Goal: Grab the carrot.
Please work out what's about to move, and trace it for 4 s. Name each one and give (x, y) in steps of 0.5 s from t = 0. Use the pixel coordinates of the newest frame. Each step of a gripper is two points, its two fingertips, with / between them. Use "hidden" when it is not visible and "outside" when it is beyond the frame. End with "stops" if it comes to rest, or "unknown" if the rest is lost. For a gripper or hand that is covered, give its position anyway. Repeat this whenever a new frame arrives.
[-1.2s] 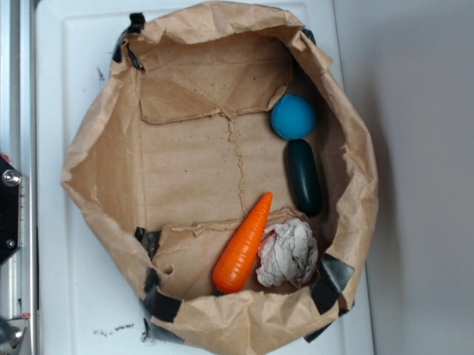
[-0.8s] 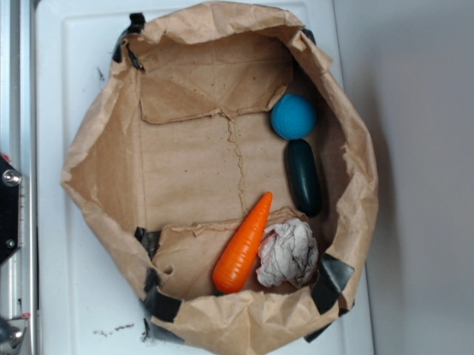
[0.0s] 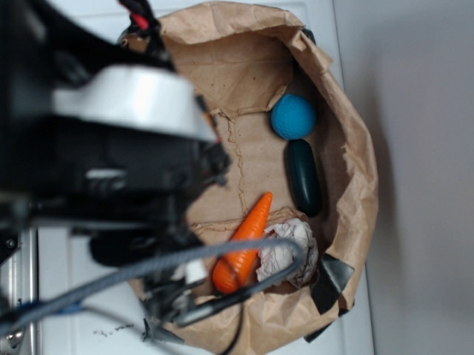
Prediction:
orange toy carrot: (240, 251) (240, 251) (240, 251) (240, 251) (240, 251) (236, 250) (225, 246) (219, 235) (211, 198)
crumpled white paper: (287, 253) (287, 253) (287, 253) (287, 253) (287, 253) (287, 251) (288, 244) (287, 240) (286, 239)
black robot gripper: (122, 211)/(181, 233) (185, 181)/(241, 207) (207, 175)/(260, 200) (211, 189)/(260, 212) (198, 218)/(248, 239) (210, 238)/(256, 257) (212, 238)/(248, 254) (206, 225)/(239, 240) (197, 186)/(232, 201)

